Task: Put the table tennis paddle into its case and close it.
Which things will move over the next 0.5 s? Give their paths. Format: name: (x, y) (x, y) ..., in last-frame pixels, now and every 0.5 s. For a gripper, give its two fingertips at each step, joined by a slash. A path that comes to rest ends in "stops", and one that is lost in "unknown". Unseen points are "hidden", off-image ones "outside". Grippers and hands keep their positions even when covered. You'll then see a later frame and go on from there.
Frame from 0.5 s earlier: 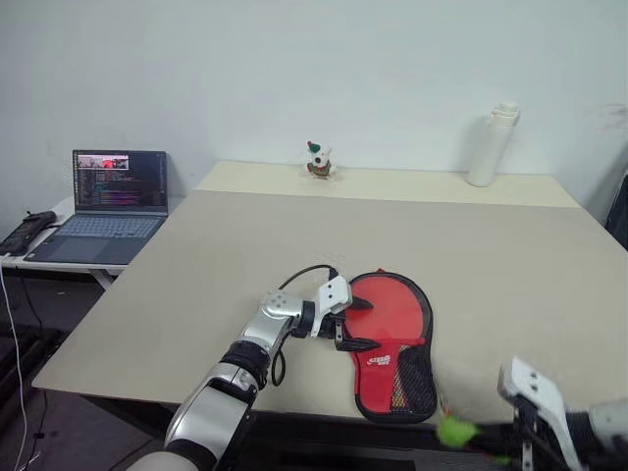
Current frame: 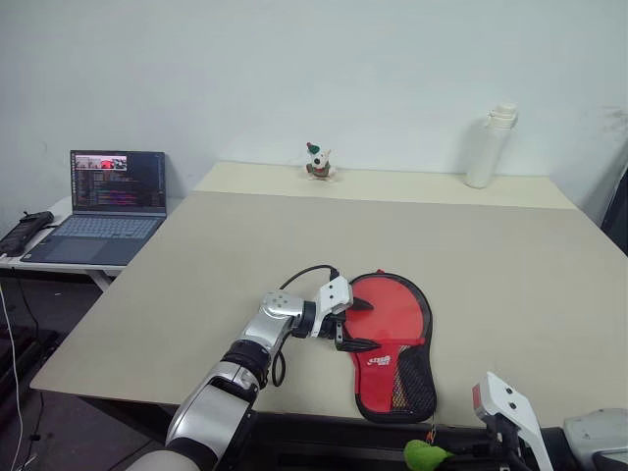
green plush zipper charm: (428, 456) (446, 434)
right gripper: (437, 452)/(436, 462) (428, 367)/(428, 391)

